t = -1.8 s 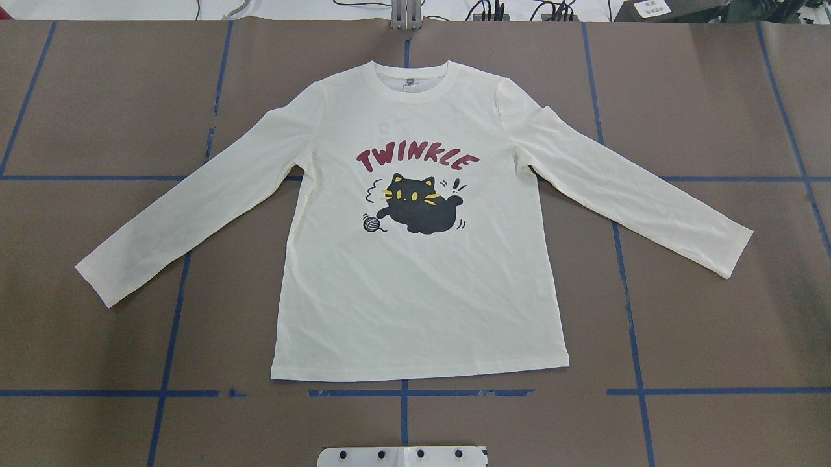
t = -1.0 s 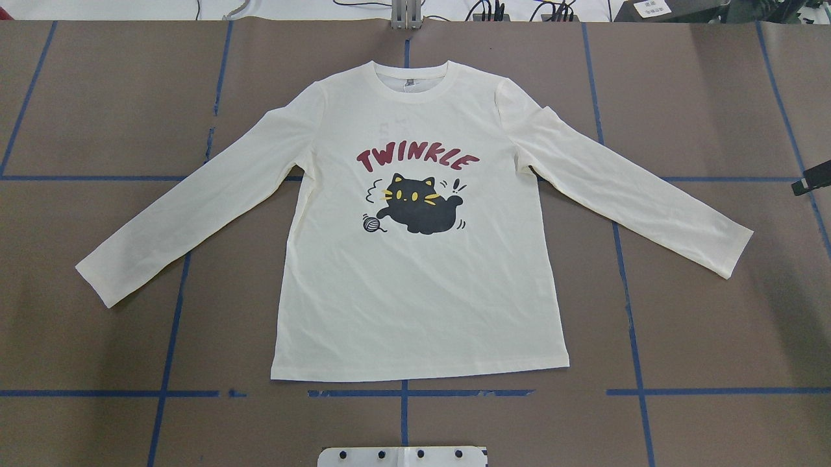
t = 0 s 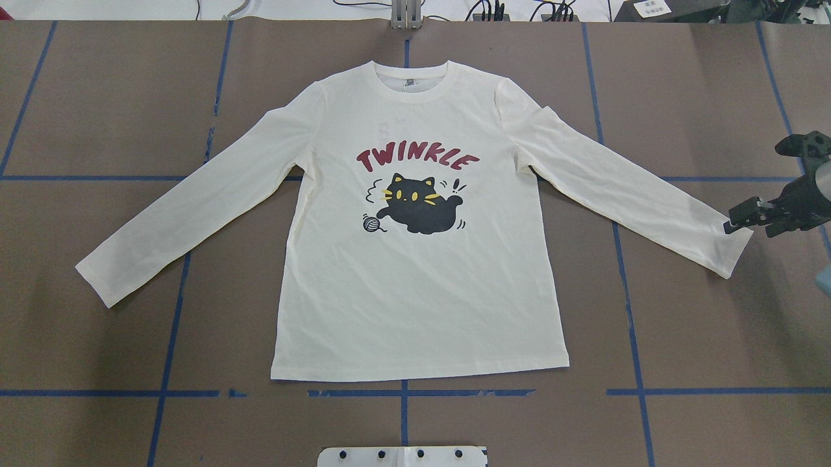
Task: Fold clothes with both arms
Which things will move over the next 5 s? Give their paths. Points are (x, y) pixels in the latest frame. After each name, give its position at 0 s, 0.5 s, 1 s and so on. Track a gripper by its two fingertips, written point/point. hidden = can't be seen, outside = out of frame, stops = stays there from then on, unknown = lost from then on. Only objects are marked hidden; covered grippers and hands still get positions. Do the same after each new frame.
white long-sleeve shirt: (415, 221) (415, 221) (415, 220) (408, 220) (399, 220) (389, 223) stops
robot's left gripper: outside outside outside outside outside outside outside outside outside/(33, 163) (57, 197)/(94, 191) (74, 241)/(109, 236)
robot's right gripper: (727, 230)/(767, 233) (734, 237)/(771, 241) (742, 235)/(744, 236) (671, 196)/(671, 197) (527, 148)/(528, 149) (381, 115)/(382, 115) (311, 125)/(315, 127) (264, 121)/(297, 141) (342, 124)/(385, 155) (475, 137)/(518, 164) (498, 145)/(541, 171)

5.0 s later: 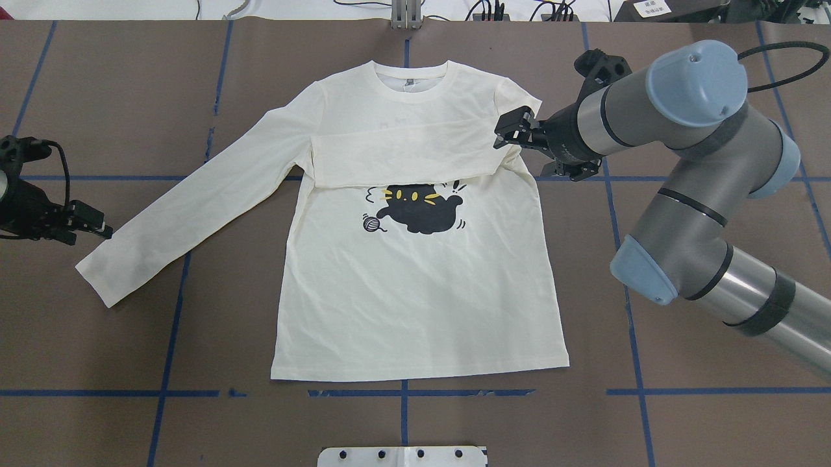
white long-sleeve shirt: (388, 223) (388, 223) (389, 223) (389, 223) (391, 223) (402, 220) (413, 221) (417, 222) stops
robot's left gripper: (74, 240)/(109, 235) (63, 262)/(97, 257) (70, 272)/(99, 268) (88, 271)/(89, 270) (115, 263)/(116, 263) (244, 179)/(245, 179) (400, 107)/(401, 107) (511, 124)/(513, 123) (517, 132)/(548, 115) (424, 178)/(468, 154) (325, 205)/(364, 189)
robot's right gripper: (498, 145)/(541, 171) (497, 149)/(540, 174) (497, 148)/(541, 174) (497, 148)/(541, 174) (498, 148)/(541, 173) (528, 145)/(571, 171) (598, 145)/(642, 169) (652, 142)/(698, 163) (656, 143)/(702, 164) (584, 185)/(626, 210) (524, 278)/(563, 307)

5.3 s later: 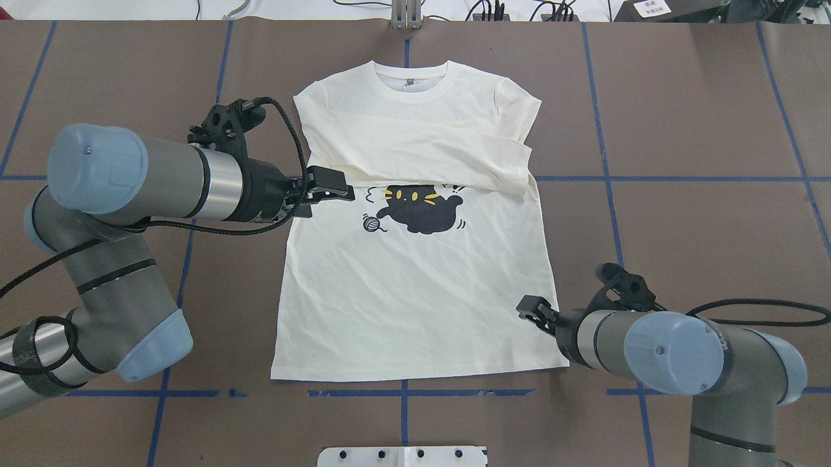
robot's left gripper: (313, 210)/(352, 194) (312, 214)/(351, 196) (312, 213)/(351, 195) (312, 212)/(351, 194) (311, 211)/(350, 193) (309, 213)/(348, 195) (307, 214)/(346, 196) (308, 214)/(346, 196) (305, 252)/(346, 231) (277, 344)/(326, 326) (257, 378)/(302, 359)
robot's right gripper: (525, 313)/(563, 343) (544, 345)/(579, 373) (547, 356)/(580, 381) (548, 357)/(581, 381) (549, 358)/(580, 381) (549, 360)/(576, 380) (556, 365)/(567, 374) (559, 366)/(559, 366) stops

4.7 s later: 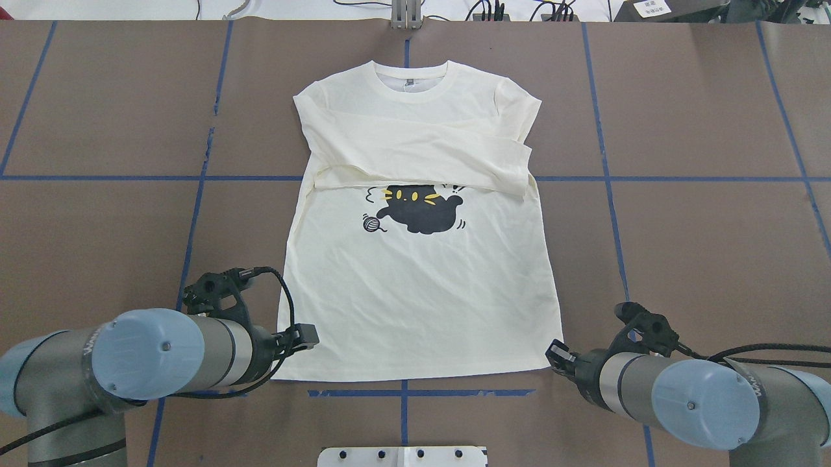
white long-sleeve shirt: (418, 226) (418, 226) (418, 226) (418, 226) (418, 226) (418, 226) (418, 228) (419, 250) (421, 259) (420, 224) (419, 200)
robot's left gripper: (262, 360)/(310, 342) (256, 381)/(298, 363) (260, 381)/(292, 367) (264, 379)/(288, 369) (270, 377)/(283, 372) (277, 375)/(278, 375) (281, 372)/(281, 372) (255, 382)/(256, 382) (263, 382)/(263, 382) (299, 279)/(299, 279) (303, 176)/(303, 176)
robot's right gripper: (557, 366)/(558, 366) (559, 367)/(559, 367) (559, 367)/(559, 367) (558, 367)/(558, 367) (558, 366)/(558, 367) (558, 366)/(558, 367) (558, 363)/(558, 363) (564, 395)/(564, 395) (584, 388)/(584, 389) (569, 298)/(569, 298) (550, 187)/(551, 187)

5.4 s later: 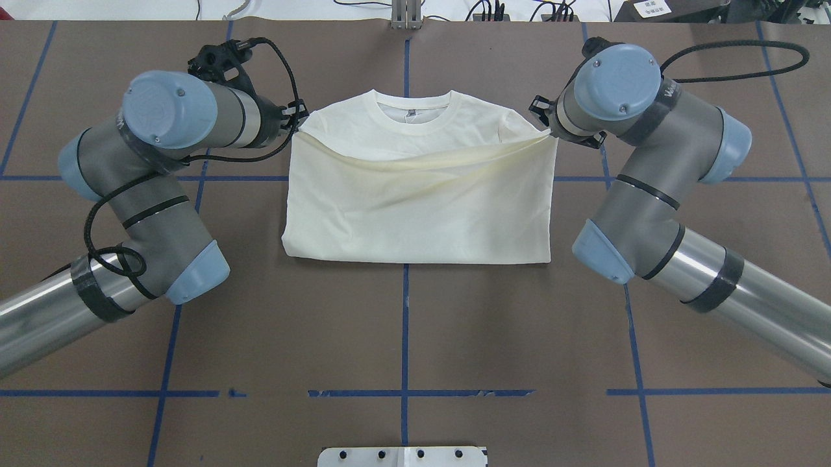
white long-sleeve shirt: (419, 183) (421, 176) (419, 174) (419, 174) (419, 174) (419, 174) (419, 174) (420, 174) (423, 176) (455, 235) (477, 298)
robot's left gripper: (293, 127)/(294, 127) (295, 105)/(295, 105) (299, 102)/(300, 102) (291, 97)/(299, 93) (301, 98)/(311, 93) (302, 102)/(314, 96) (302, 102)/(314, 96) (301, 102)/(313, 96) (300, 102)/(312, 96) (304, 98)/(320, 89) (300, 109)/(325, 94)
robot's right gripper: (556, 131)/(556, 131) (555, 113)/(555, 113) (547, 112)/(547, 112) (533, 105)/(544, 111) (518, 151)/(536, 161) (526, 202)/(552, 219) (530, 218)/(556, 235) (536, 229)/(551, 239) (546, 241)/(547, 242) (542, 336)/(543, 337) outside

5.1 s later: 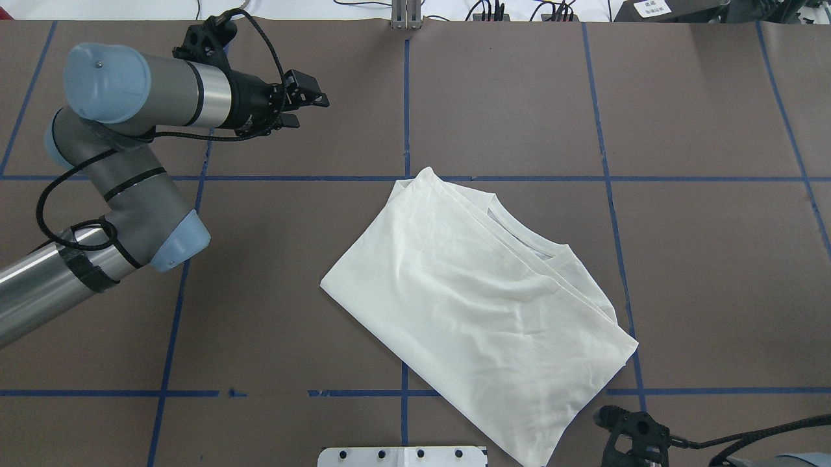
white long-sleeve shirt: (482, 313) (482, 313) (482, 313) (482, 313) (479, 310) (453, 293) (432, 275) (415, 255) (398, 235) stops
robot's left gripper: (301, 119)/(325, 102) (306, 191)/(335, 167) (316, 272)/(346, 251) (322, 299)/(347, 283) (323, 291)/(334, 284) (307, 253)/(308, 252) (310, 168)/(311, 167) (328, 112)/(330, 111) (301, 131)/(320, 120) (294, 136)/(314, 124) (291, 138)/(312, 125)
robot's right gripper: outside (531, 377)/(582, 407) (528, 248)/(573, 278) (533, 224)/(578, 251) (534, 225)/(578, 252) (526, 224)/(570, 251) (518, 227)/(562, 254) (506, 236)/(551, 263) (482, 271)/(525, 299) (458, 311)/(497, 342) (449, 313)/(477, 339)

